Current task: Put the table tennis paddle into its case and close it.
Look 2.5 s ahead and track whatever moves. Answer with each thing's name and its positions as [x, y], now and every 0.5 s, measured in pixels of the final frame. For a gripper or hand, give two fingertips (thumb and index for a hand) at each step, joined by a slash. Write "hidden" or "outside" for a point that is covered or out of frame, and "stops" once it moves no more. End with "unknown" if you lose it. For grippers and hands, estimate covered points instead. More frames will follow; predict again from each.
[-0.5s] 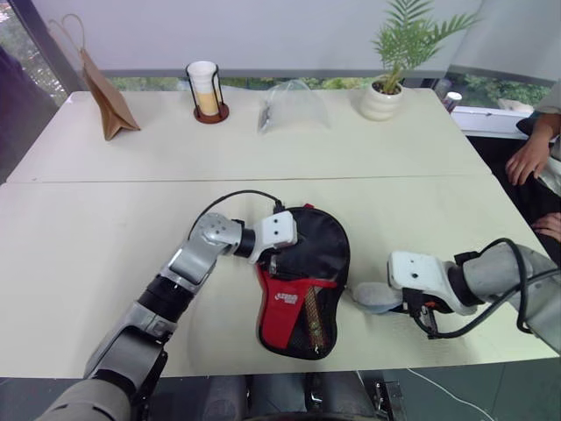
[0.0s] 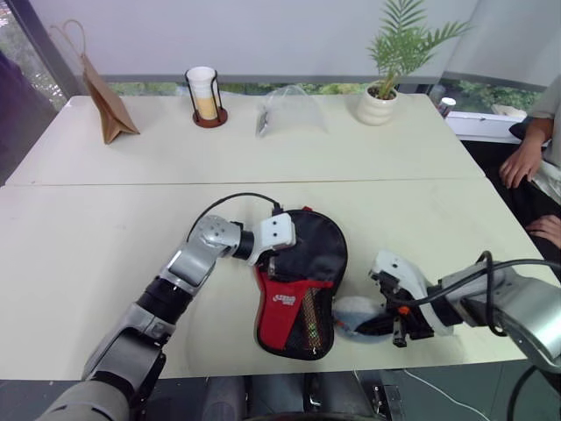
black and red paddle case: [302, 284] [302, 285] [306, 289] [310, 296] [306, 292] [305, 292]
blue plush zipper charm: [362, 319] [366, 344] [382, 363] [395, 375] [392, 349] [384, 330]
left gripper: [299, 250]/[295, 261] [300, 251]/[295, 262] [304, 254]/[299, 266] [309, 256]/[304, 269] [306, 248]/[298, 268] [280, 194]/[294, 225]
right gripper: [357, 317]/[354, 331] [362, 339]/[359, 354] [377, 359]/[376, 374] [392, 373]/[394, 389] [394, 318]/[401, 369] [407, 225]/[404, 267]
hand on the left: [529, 181]/[515, 188] [531, 182]/[516, 189] [539, 187]/[523, 195] [550, 196]/[535, 205] [550, 198]/[535, 209] [550, 188]/[535, 195]

